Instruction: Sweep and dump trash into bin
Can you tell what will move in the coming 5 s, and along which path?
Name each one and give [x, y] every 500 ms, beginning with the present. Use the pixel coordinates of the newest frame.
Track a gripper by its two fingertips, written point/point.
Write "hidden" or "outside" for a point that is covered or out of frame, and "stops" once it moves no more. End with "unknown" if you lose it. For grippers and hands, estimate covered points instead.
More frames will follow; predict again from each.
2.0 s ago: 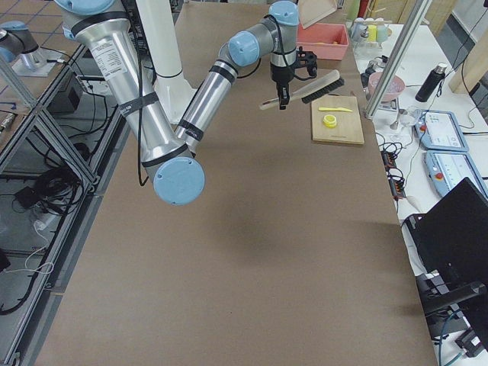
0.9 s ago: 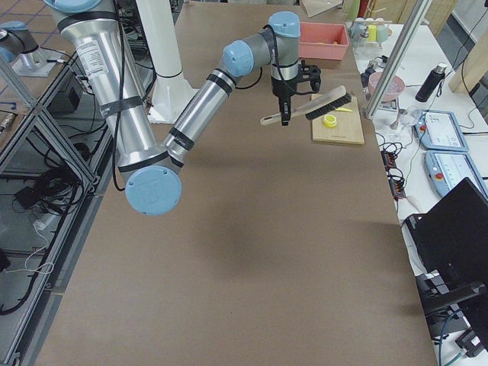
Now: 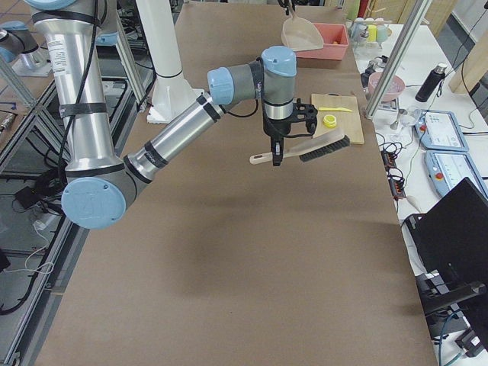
beige hand brush with black bristles: [306, 148] [296, 158] [286, 169] [285, 177] [283, 186] [273, 197] [269, 205] [266, 213] [261, 220] [255, 223] [254, 223]
beige dustpan: [300, 34] [298, 37] [296, 41] [294, 45] [294, 49] [295, 50] [295, 50] [295, 50] [295, 50] [295, 50] [290, 54]
robot's left gripper: [294, 16]/[288, 17] [289, 25]/[283, 26] [289, 26]/[283, 27] [291, 28]/[285, 29] [295, 33]/[289, 34] [296, 33]/[290, 34] [296, 34]/[290, 34] [295, 34]/[290, 35] [295, 34]/[290, 35] [295, 34]/[289, 34] [293, 38]/[287, 38]
robot's right gripper: [277, 158]/[278, 164] [266, 176]/[267, 182] [254, 177]/[254, 183] [262, 176]/[262, 181] [261, 179]/[260, 185] [248, 194]/[248, 200] [236, 205]/[236, 211] [239, 214]/[239, 220] [240, 213]/[241, 222] [244, 202]/[245, 224] [248, 204]/[247, 227]

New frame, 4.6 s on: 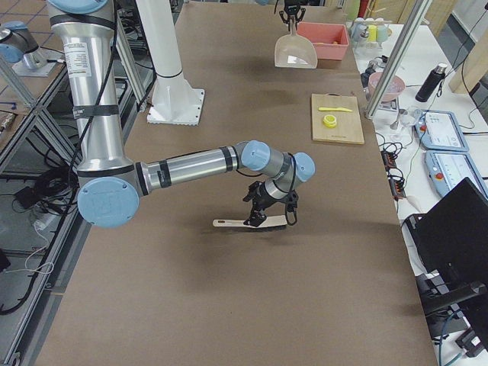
beige dustpan: [295, 50] [289, 55] [283, 61] [277, 66] [274, 70] stops
robot's left gripper: [295, 34]/[289, 34] [292, 39]/[286, 40] [287, 46]/[281, 46] [281, 50]/[276, 50] [279, 54]/[273, 54] [283, 53]/[274, 54] [284, 49]/[269, 51] [286, 38]/[271, 41] [295, 13]/[281, 18] outside outside
robot's right gripper: [244, 202]/[245, 223] [249, 205]/[248, 228] [253, 208]/[251, 232] [250, 209]/[247, 233] [248, 209]/[246, 233] [248, 208]/[246, 233] [248, 207]/[245, 232] [249, 204]/[246, 230] [250, 209]/[247, 236] [247, 213]/[242, 241] [256, 215]/[253, 245]

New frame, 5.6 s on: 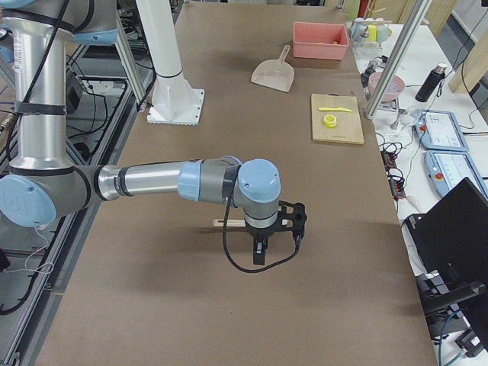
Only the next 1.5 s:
robot's right gripper: [264, 228]/[262, 258] [274, 227]/[272, 255] [283, 215]/[281, 241] [284, 214]/[282, 240]

